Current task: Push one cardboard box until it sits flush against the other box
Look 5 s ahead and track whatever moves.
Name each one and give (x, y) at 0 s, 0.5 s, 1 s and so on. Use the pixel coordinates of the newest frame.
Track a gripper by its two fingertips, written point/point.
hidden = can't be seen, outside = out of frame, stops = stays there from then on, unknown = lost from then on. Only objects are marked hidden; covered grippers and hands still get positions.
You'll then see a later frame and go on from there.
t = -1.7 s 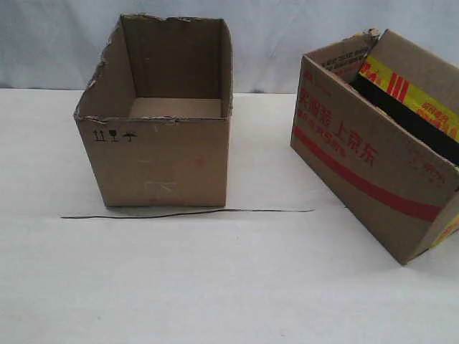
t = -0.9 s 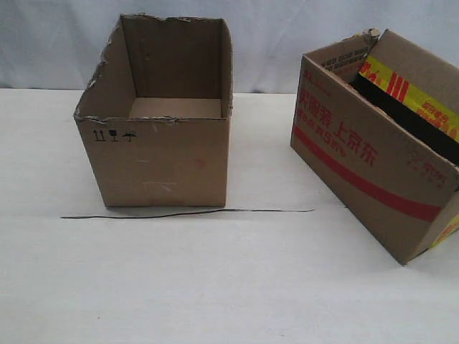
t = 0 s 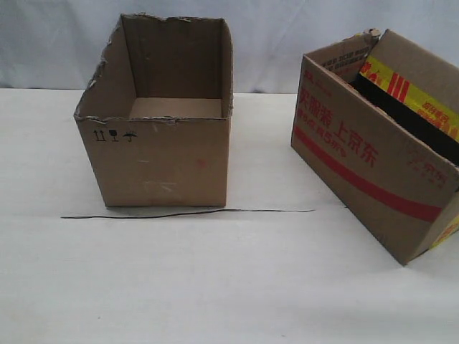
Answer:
cardboard box with yellow tape: (393, 142) (393, 142) (393, 142) (385, 145) (369, 152) (329, 154) (303, 155) (305, 155) (305, 155) (302, 144) (298, 124)
robot's right gripper: outside outside outside outside (429, 125)/(429, 125) (357, 135)/(357, 135) (348, 130)/(348, 130) (399, 38)/(399, 38) (327, 202)/(327, 202) (351, 216)/(351, 216) (327, 172)/(327, 172)

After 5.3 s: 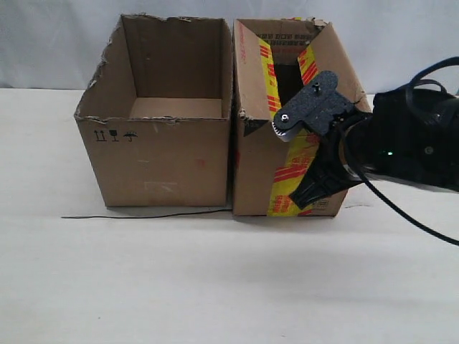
robot's right gripper: (329, 163)/(329, 163) (324, 158)/(324, 158) (315, 154)/(315, 154) (323, 116)/(323, 116) (457, 67)/(457, 67) (388, 116)/(388, 116) (336, 121)/(336, 121) (333, 122)/(333, 122) (399, 92)/(399, 92) (440, 52)/(440, 52) outside

